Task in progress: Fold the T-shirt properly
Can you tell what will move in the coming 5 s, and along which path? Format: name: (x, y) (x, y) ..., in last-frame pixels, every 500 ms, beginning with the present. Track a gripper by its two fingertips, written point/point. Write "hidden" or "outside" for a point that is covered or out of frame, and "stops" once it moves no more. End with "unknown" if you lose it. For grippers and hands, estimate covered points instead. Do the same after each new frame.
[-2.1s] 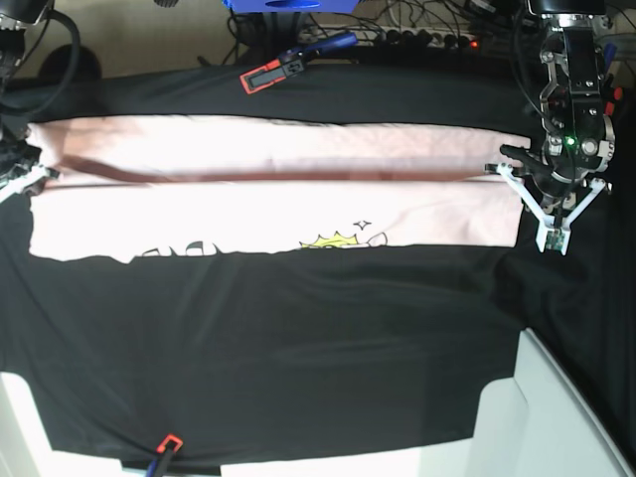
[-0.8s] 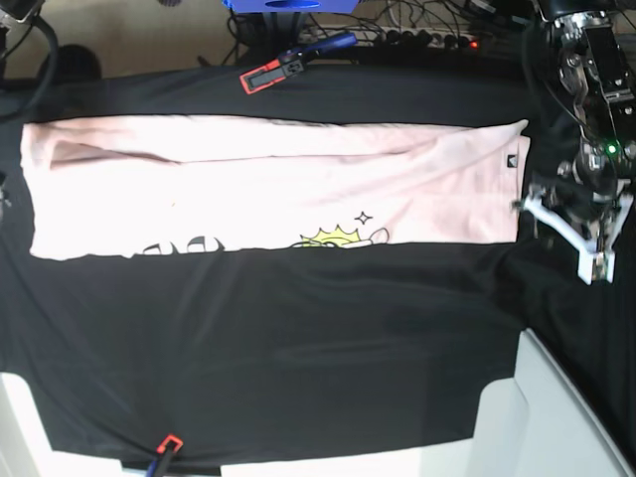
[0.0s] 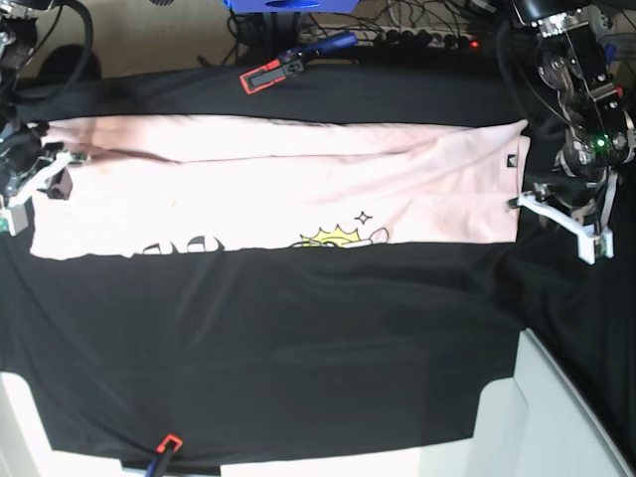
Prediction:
pale pink printed T-shirt: (275, 184) (275, 184) (275, 184) (275, 184) (275, 184) (279, 184) (295, 189) (269, 188) (232, 186) (223, 186) (222, 187)
robot's left gripper: (540, 215)/(539, 215) (564, 158)/(529, 173) (535, 175)/(501, 189) (521, 179)/(486, 191) (478, 180)/(465, 183) (478, 180)/(475, 181) (493, 202)/(489, 202) (380, 201)/(377, 200) (300, 196)/(297, 195) (292, 198)/(288, 197) (275, 210)/(247, 202)

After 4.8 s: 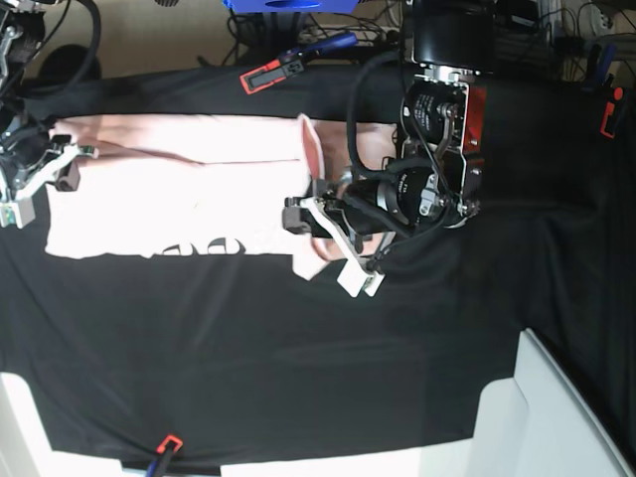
pale pink printed T-shirt: (223, 187) (221, 186) (221, 186) (221, 186) (221, 186) (221, 186) (207, 183) (212, 185) (231, 188) (255, 189) (263, 189)
robot's left gripper: (296, 211)/(281, 208) (291, 244)/(262, 231) (423, 197)/(423, 197) (510, 191)/(510, 191) (524, 182)/(524, 182) (519, 171)/(519, 171) (519, 167)/(518, 167) (518, 167)/(518, 167) (519, 167)/(519, 167) (523, 163)/(523, 163) (589, 137)/(589, 137)
robot's right gripper: (76, 183)/(75, 183) (75, 186)/(74, 186) (57, 202)/(27, 196) (56, 197)/(33, 187) (55, 194)/(35, 180) (91, 189)/(68, 179) (74, 175)/(71, 174) (68, 207)/(64, 208) (171, 205)/(166, 206) (260, 205)/(255, 205) (290, 200)/(284, 201)

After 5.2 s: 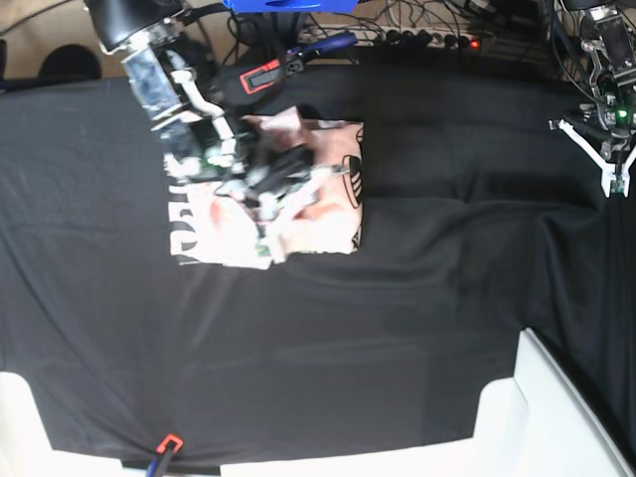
robot's left gripper: (587, 133)/(587, 133) (586, 136)/(585, 136) (587, 136)/(586, 136) (576, 135)/(576, 135) (573, 140)/(573, 140) (572, 139)/(572, 139) (568, 147)/(568, 147) (512, 162)/(486, 156) (473, 166)/(435, 159) (452, 168)/(416, 165) (437, 151)/(404, 146)
robot's right gripper: (320, 190)/(301, 191) (358, 184)/(319, 191) (244, 201)/(244, 201) (280, 144)/(280, 144) (316, 156)/(315, 156) (306, 240)/(306, 240) (329, 206)/(329, 206) (303, 275)/(287, 278) (225, 239)/(187, 239) (231, 223)/(195, 222) (227, 215)/(190, 214)

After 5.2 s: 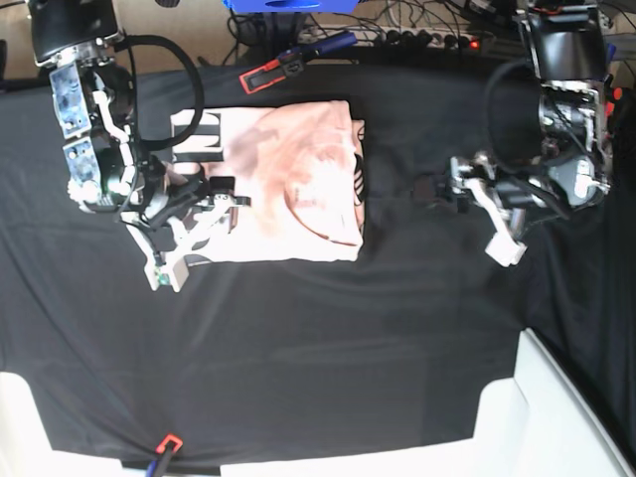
pale pink printed T-shirt: (266, 183) (266, 183) (266, 183) (266, 183) (262, 187) (289, 197) (305, 219) (320, 240) (314, 258) (301, 266) (296, 273)
robot's left gripper: (436, 182)/(406, 177) (390, 184)/(360, 186) (378, 168)/(346, 174) (345, 170)/(307, 172) (316, 175)/(298, 174) (346, 197)/(338, 195) (328, 234)/(321, 231) (369, 272)/(364, 265) (345, 303)/(341, 295) (322, 298)/(319, 290) (311, 310)/(307, 302)
robot's right gripper: (230, 217)/(193, 216) (228, 215)/(191, 214) (228, 215)/(191, 214) (228, 215)/(191, 214) (228, 217)/(191, 216) (176, 240)/(140, 233) (155, 246)/(120, 238) (154, 257)/(119, 249) stops

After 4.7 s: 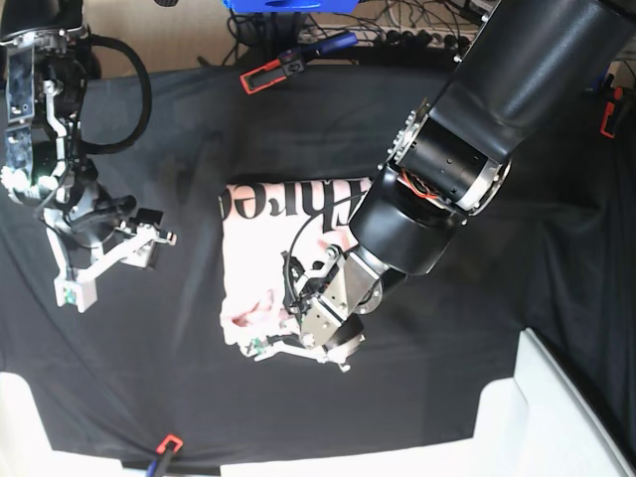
pale pink printed T-shirt: (298, 266) (294, 277) (291, 283) stops
robot's left gripper: (316, 303)/(312, 296) (311, 313)/(307, 305) (305, 352)/(288, 319) (309, 367)/(309, 366) (337, 252)/(337, 252) (357, 257)/(357, 257) (352, 227)/(352, 227) (364, 262)/(364, 262) (336, 270)/(336, 270) (364, 340)/(364, 340) (432, 262)/(431, 262)
robot's right gripper: (154, 259)/(118, 251) (154, 260)/(118, 252) (154, 261)/(118, 253) (165, 258)/(128, 252) (208, 219)/(207, 220) (245, 231)/(244, 231) (248, 228)/(248, 229) (251, 239)/(251, 239) (237, 272)/(236, 273) (211, 298)/(210, 298) (164, 235)/(163, 235)

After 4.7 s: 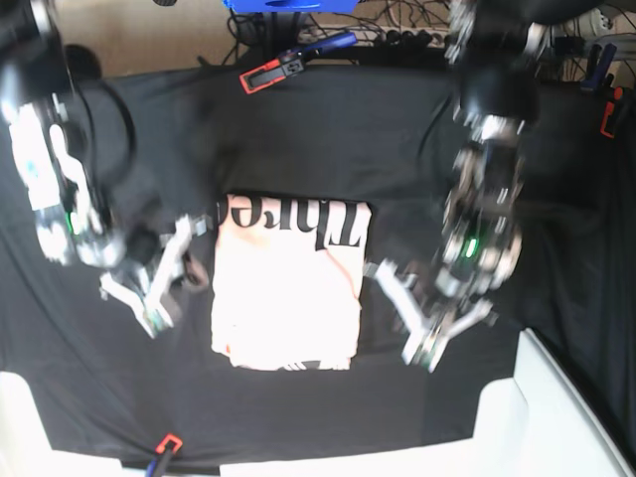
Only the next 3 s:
robot's left gripper: (400, 308)/(399, 308) (431, 236)/(430, 236) (481, 153)/(481, 153) (470, 47)/(469, 47) outside outside outside
robot's right gripper: (200, 280)/(200, 281) (137, 219)/(136, 219) (105, 112)/(104, 112) (128, 21)/(127, 21) outside outside outside

